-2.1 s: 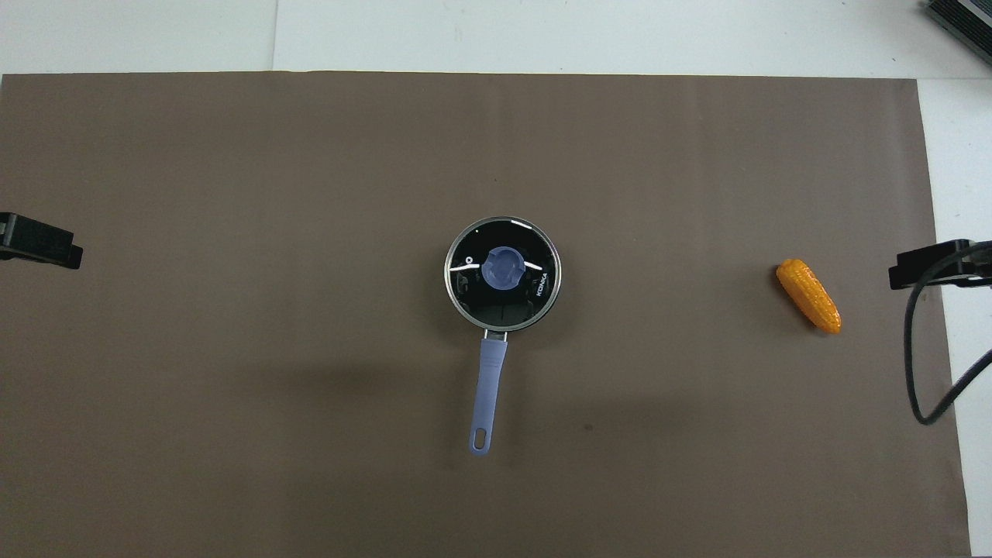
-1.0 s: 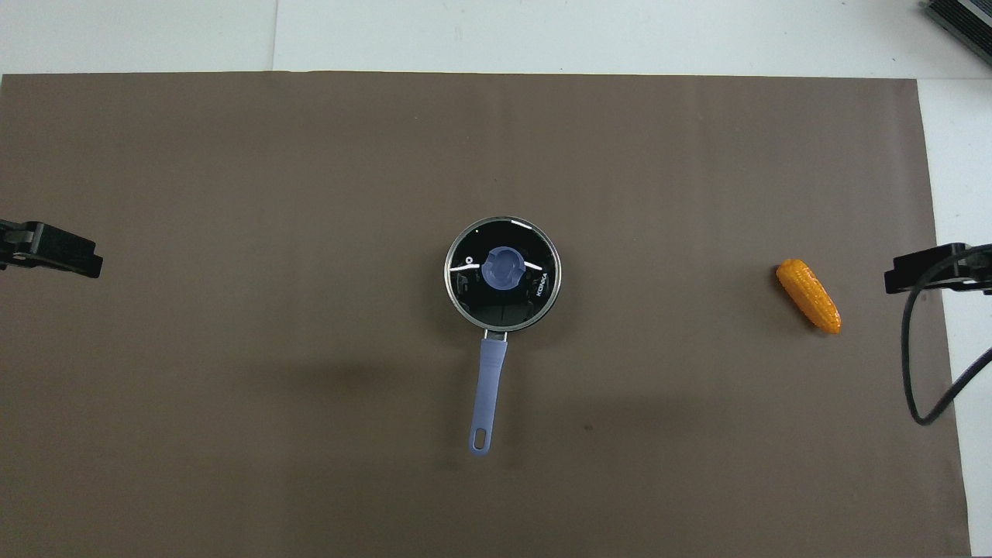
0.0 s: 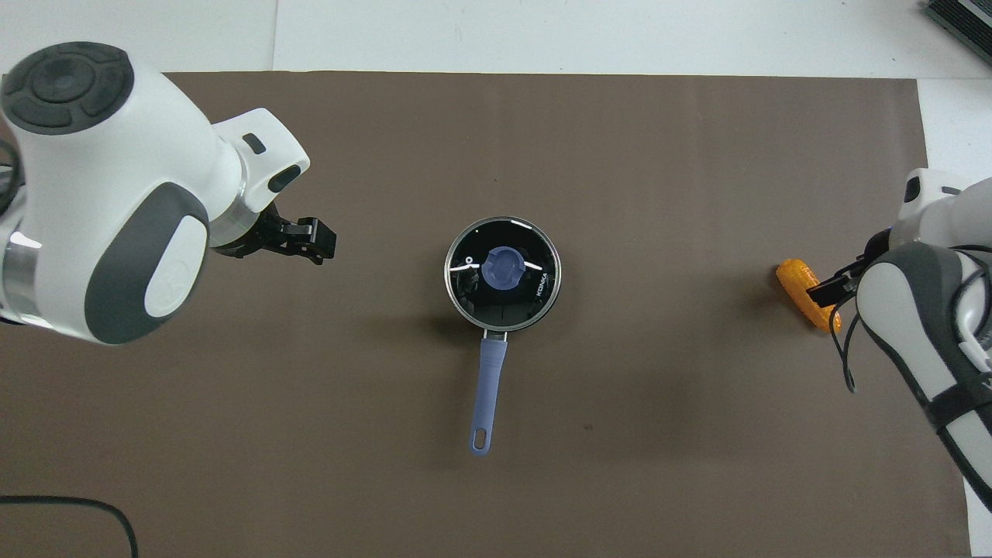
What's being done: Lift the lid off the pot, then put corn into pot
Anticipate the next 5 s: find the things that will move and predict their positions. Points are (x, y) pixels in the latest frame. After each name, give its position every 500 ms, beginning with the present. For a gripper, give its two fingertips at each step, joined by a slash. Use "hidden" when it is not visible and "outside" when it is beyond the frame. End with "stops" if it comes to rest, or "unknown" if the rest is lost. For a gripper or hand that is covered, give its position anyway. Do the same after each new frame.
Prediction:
orange corn cob: (808, 295) (808, 295) (808, 295) (813, 288) (824, 272) (875, 270) (911, 278) (859, 279) stops
robot's left gripper: (316, 255)/(244, 250) (399, 255)/(332, 256) (456, 263)/(391, 273) (490, 259)/(427, 275) (503, 241)/(442, 261) (517, 227)/(457, 251) (533, 247)/(474, 267) (534, 264)/(476, 278) (526, 263)/(479, 274) stops
robot's right gripper: (857, 262)/(811, 293) (829, 273)/(794, 308) (816, 282)/(795, 303) (817, 279)/(802, 291) (832, 260)/(813, 270) (873, 257)/(849, 266) (917, 268)/(889, 276) (866, 270)/(837, 277) stops

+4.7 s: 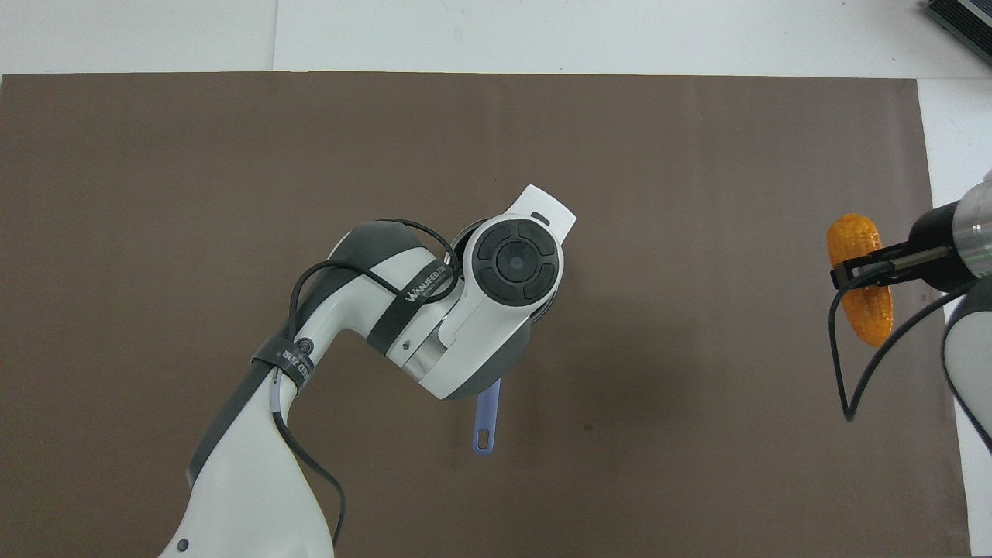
glass lid with blue knob: (504, 273) (505, 273) (504, 269) (441, 240) (342, 207) (254, 205) (211, 220) (177, 295) (159, 339) (150, 358) (150, 358)
orange corn cob: (859, 279) (859, 279) (859, 279) (795, 274) (658, 266) (540, 269) (501, 275) stops
robot's left gripper: (520, 263)/(477, 271) (522, 267)/(481, 273) (515, 261)/(472, 268) (441, 217)/(398, 227) (338, 184)/(295, 194) (264, 186)/(221, 192) (209, 225)/(167, 228) (182, 292)/(141, 291) (153, 351)/(112, 348) (155, 331)/(94, 325) (179, 280)/(113, 275)
robot's right gripper: (867, 271)/(838, 277) (867, 271)/(838, 277) (865, 271)/(836, 277) (776, 268)/(749, 273) (641, 262)/(616, 265) (529, 261)/(505, 263) (507, 262)/(486, 264) (518, 267)/(483, 270) (564, 239)/(502, 242) (680, 222)/(605, 219) (797, 240)/(709, 227)

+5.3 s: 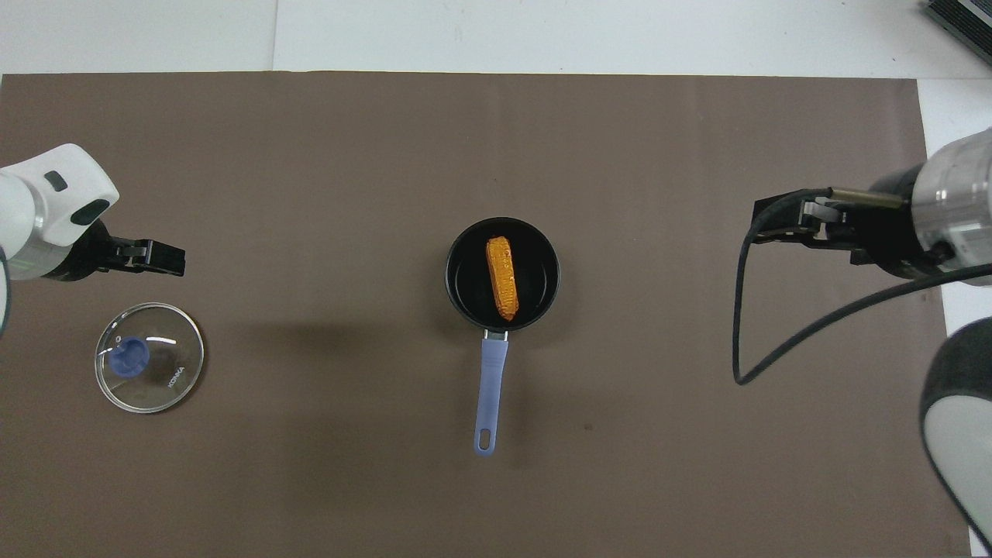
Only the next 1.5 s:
robot's left gripper: (176, 267)/(105, 264) (142, 270)/(64, 266) (115, 277)/(30, 274) (111, 290)/(26, 286)
robot's right gripper: (859, 251)/(767, 232) (974, 270)/(878, 256) outside/(930, 277) outside/(910, 283)

